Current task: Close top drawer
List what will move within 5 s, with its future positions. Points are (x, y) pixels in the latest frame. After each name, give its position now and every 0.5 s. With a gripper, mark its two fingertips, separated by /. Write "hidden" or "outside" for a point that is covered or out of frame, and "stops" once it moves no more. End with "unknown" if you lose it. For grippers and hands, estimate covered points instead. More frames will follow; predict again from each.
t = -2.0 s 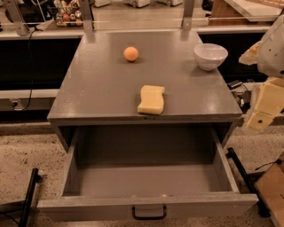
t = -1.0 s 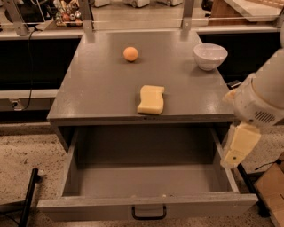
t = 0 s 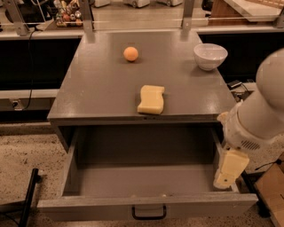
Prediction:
grey top drawer with black handle: (148, 176) (148, 176) (148, 176) (148, 176) (148, 176) (148, 176) (148, 176) (148, 168) (147, 161) (147, 158) (147, 157)
robot gripper with yellow fingers: (218, 118)/(219, 187) (211, 126)/(212, 194) (205, 135)/(208, 204) (200, 146)/(206, 215) (195, 157)/(203, 225) (191, 162)/(196, 217) (187, 161)/(194, 209) (187, 154)/(193, 199) (187, 146)/(191, 189) (186, 144)/(189, 185) (182, 149)/(187, 194)

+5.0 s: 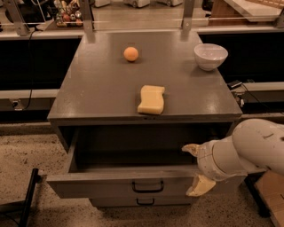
grey top drawer with black handle: (147, 157) (147, 157) (147, 157) (147, 157) (147, 157) (147, 157) (147, 157) (146, 149) (146, 141) (146, 139) (146, 136)
robot gripper with yellow fingers: (182, 149)/(187, 194) (181, 160)/(188, 206) (182, 170)/(187, 206) (183, 180)/(186, 201) (185, 190)/(185, 195) (179, 195)/(179, 200) (173, 200)/(173, 204) (173, 189)/(173, 193) (173, 178)/(173, 182) (173, 172)/(173, 176) (173, 166)/(173, 170)

